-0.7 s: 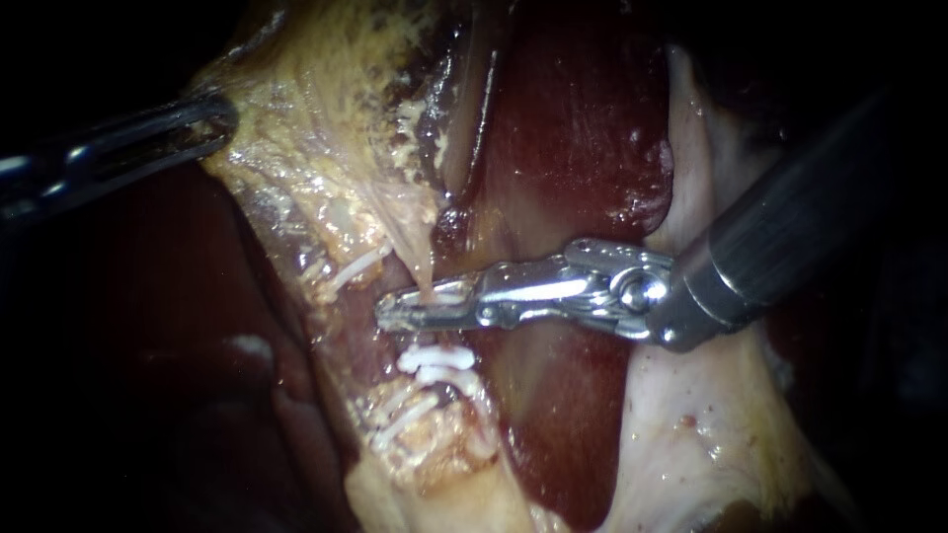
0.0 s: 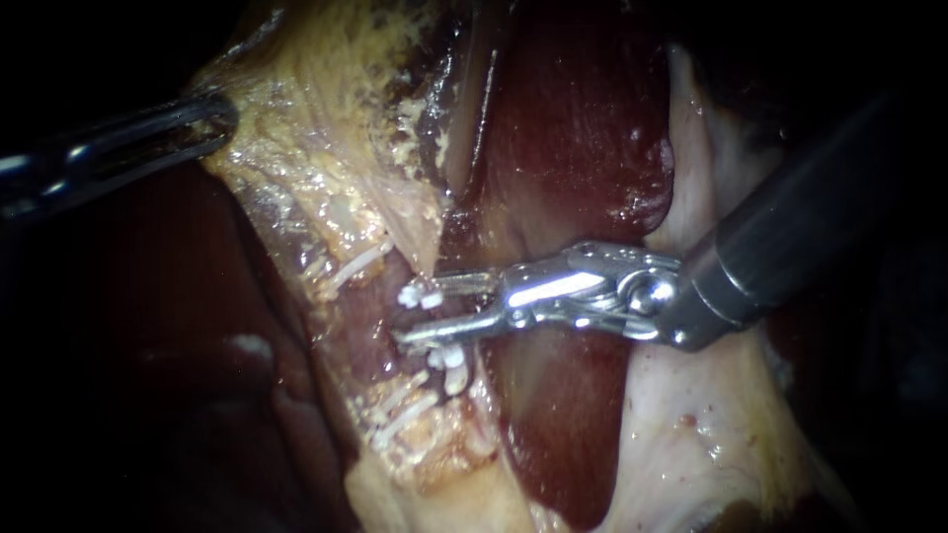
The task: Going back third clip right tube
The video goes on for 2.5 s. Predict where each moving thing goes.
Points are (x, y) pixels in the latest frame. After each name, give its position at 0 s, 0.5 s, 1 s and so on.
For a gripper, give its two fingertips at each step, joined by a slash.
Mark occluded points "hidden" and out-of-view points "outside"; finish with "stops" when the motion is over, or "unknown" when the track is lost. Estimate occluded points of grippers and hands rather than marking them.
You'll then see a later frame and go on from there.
left gripper: (233, 108)/(233, 126) (235, 106)/(235, 124) (238, 108)/(238, 126) (241, 112)/(241, 130) (246, 118)/(246, 136) (250, 123)/(250, 142)
right gripper: (421, 281)/(396, 338) (456, 272)/(433, 331) (433, 289)/(414, 352) (427, 291)/(407, 359) (494, 251)/(486, 331) (532, 235)/(536, 330)

